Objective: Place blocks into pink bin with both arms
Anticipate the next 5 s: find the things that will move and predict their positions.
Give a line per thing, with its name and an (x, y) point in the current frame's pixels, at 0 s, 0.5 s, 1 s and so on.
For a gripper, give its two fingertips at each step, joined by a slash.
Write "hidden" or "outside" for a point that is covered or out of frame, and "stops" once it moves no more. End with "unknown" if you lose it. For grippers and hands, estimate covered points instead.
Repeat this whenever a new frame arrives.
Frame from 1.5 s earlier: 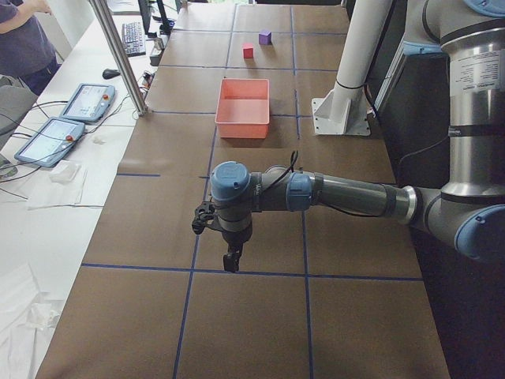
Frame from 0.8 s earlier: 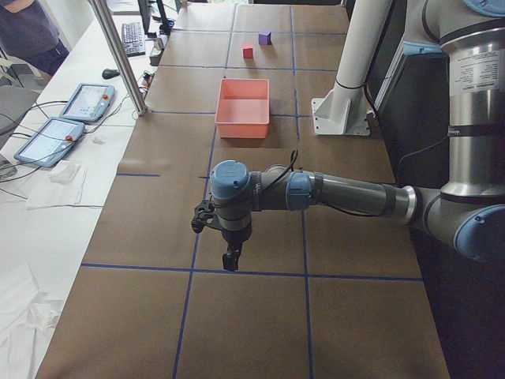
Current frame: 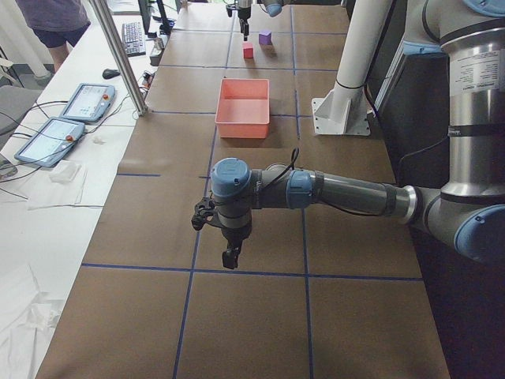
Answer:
red block: (248, 51) (248, 51) (248, 51) (244, 51) (239, 52) (236, 65) (243, 94) (244, 103) stops
robot's left gripper: (234, 266)/(245, 239) (236, 265)/(246, 239) (236, 266)/(246, 239) (235, 261)/(245, 235) (227, 251)/(240, 226) (205, 235)/(223, 213) (203, 226)/(220, 205) (216, 217)/(227, 197) (222, 218)/(226, 197) (227, 221)/(230, 201) (229, 220)/(233, 201)
robot's right gripper: (245, 41)/(242, 33) (249, 50)/(246, 42) (249, 56)/(245, 48) (246, 55)/(244, 49) (237, 55)/(237, 50) (234, 65)/(235, 60) (242, 81)/(244, 74) (242, 81)/(246, 72) (231, 61)/(232, 53) (227, 40)/(226, 32) (232, 33)/(228, 25)

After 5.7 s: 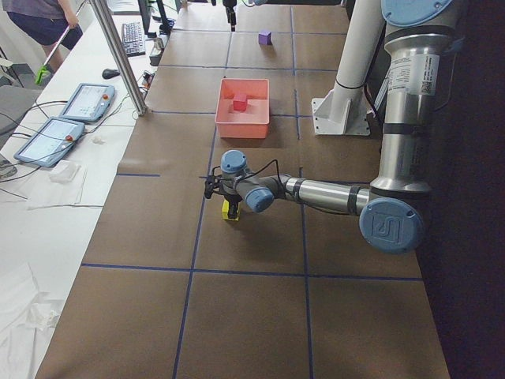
yellow block: (231, 210) (233, 173) (235, 137) (237, 100) (251, 111) stops
robot's left gripper: (234, 219)/(236, 206) (220, 197)/(223, 185) (213, 143)/(216, 132) (241, 108)/(242, 98) (249, 106)/(250, 92) (251, 105)/(252, 92) (251, 106)/(252, 92) (251, 106)/(252, 92) (251, 106)/(252, 93) (250, 107)/(253, 94) (236, 120)/(245, 108)
robot's right gripper: (233, 33)/(230, 25) (237, 33)/(233, 25) (247, 30)/(243, 23) (260, 23)/(256, 17) (263, 22)/(264, 15) (258, 25)/(262, 19) (260, 33)/(265, 26) (264, 38)/(268, 30) (265, 40)/(268, 33) (259, 42)/(261, 37) (247, 47)/(249, 43)

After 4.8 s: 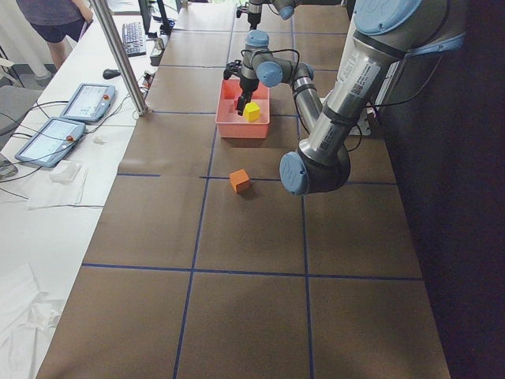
purple block: hidden hidden (252, 69) (256, 91) (259, 102) (259, 102) (259, 102) (259, 102) hidden hidden hidden
orange block: (240, 181) (240, 181) (240, 181) (240, 181) (240, 181) (240, 181) (240, 181) (240, 181) (236, 161) (232, 142) (231, 121)
robot's left gripper: (242, 114)/(249, 102) (228, 135)/(239, 123) (226, 157)/(237, 144) (227, 166)/(236, 151) (234, 179)/(237, 163) (244, 181)/(240, 165) (248, 182)/(242, 166) (247, 187)/(241, 172) (247, 188)/(243, 177) (242, 171)/(239, 162) (236, 127)/(235, 117)
robot's right gripper: (252, 46)/(253, 41) (239, 50)/(241, 45) (243, 64)/(246, 58) (255, 79)/(258, 69) (249, 73)/(252, 63) (246, 65)/(248, 55) (246, 63)/(249, 53) (246, 62)/(249, 52) (246, 62)/(249, 52) (245, 58)/(247, 49) (244, 49)/(243, 39)

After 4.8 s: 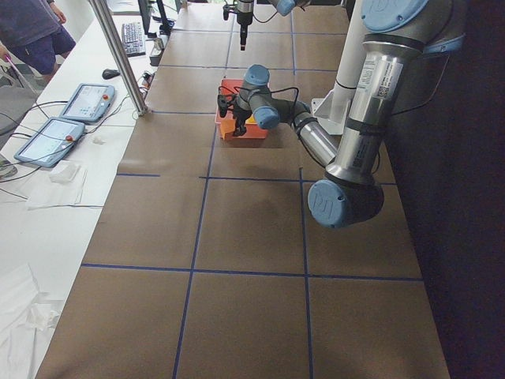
orange block: (229, 129) (237, 106) (245, 108) (255, 123) stops
robot's left gripper: (236, 143)/(234, 133) (244, 109)/(243, 99) (245, 113)/(247, 98) (233, 133)/(240, 119) (208, 184)/(223, 167) (220, 254)/(232, 229) (238, 279)/(246, 250) (245, 284)/(252, 255) (249, 290)/(255, 260) stops
robot's right gripper: (243, 53)/(244, 43) (245, 42)/(244, 32) (247, 39)/(245, 29) (249, 25)/(245, 16) (260, 2)/outside outside stops

